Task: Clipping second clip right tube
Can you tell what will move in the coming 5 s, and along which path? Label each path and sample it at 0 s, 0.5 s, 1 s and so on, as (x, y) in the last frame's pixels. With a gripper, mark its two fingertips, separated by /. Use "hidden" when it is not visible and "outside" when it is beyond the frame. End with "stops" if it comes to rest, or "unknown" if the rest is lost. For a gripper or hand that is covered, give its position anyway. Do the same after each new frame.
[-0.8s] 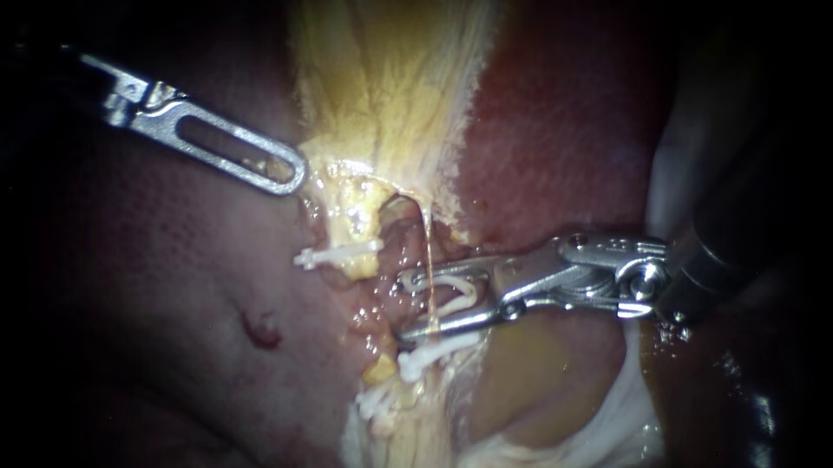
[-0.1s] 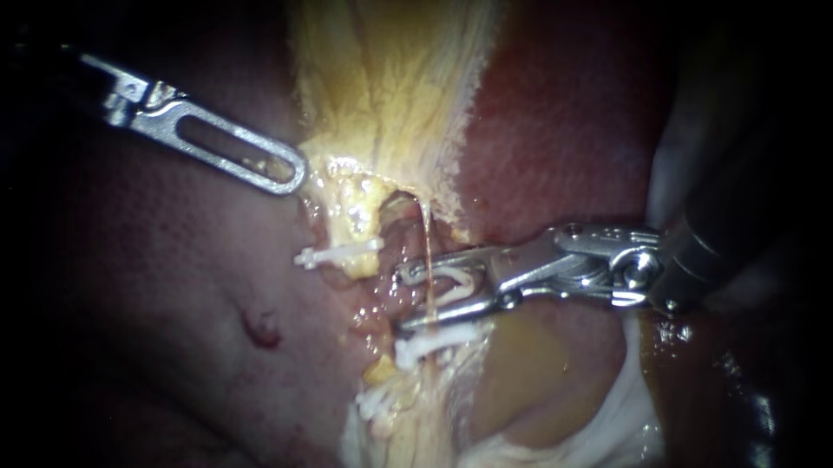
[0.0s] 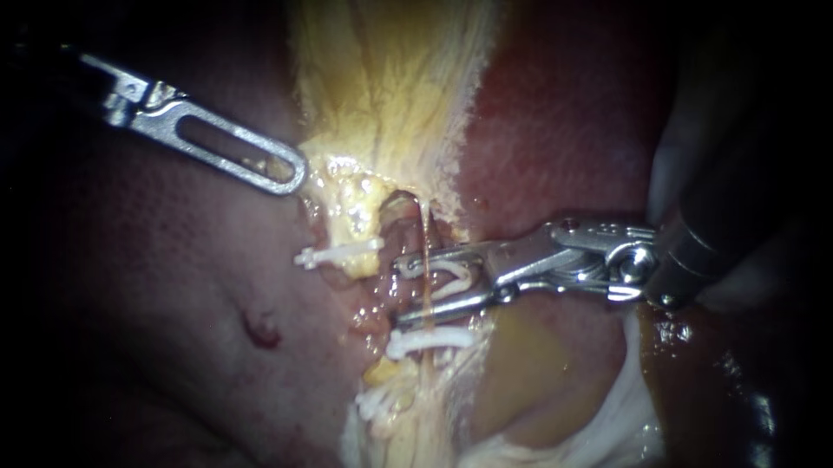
white surgical clip: (436, 285) (455, 277) (476, 271) (490, 275) (491, 289) (489, 287) (467, 290) (448, 299) (428, 308) (424, 322) (440, 337)
right gripper: (394, 265)/(393, 321) (416, 257)/(415, 313) (437, 253)/(438, 306) (448, 257)/(451, 310) (445, 269)/(449, 329) (446, 266)/(448, 326) (427, 268)/(426, 329) (411, 277)/(408, 337) (395, 286)/(390, 344) (389, 300)/(385, 363) (394, 315)/(402, 378)

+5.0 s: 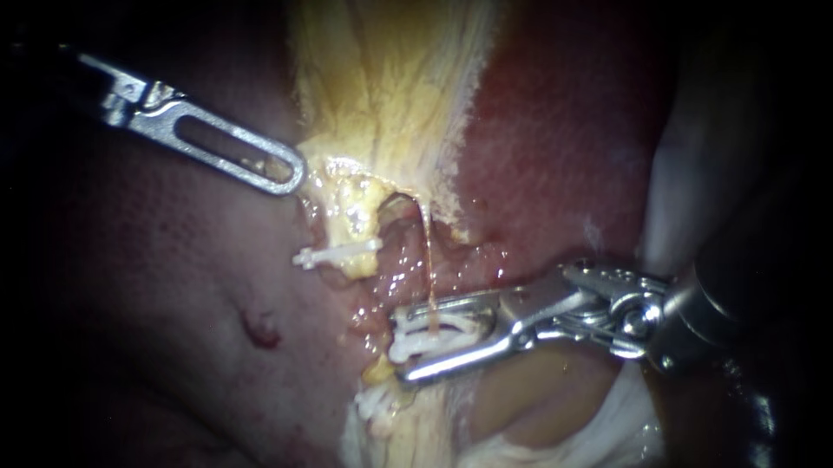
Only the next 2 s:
white surgical clip: (440, 337) (439, 341) (429, 337) (420, 333) (414, 330)
right gripper: (394, 315)/(402, 378) (392, 320)/(400, 383) (384, 322)/(390, 367) (376, 325)/(380, 352) (371, 326)/(374, 342)

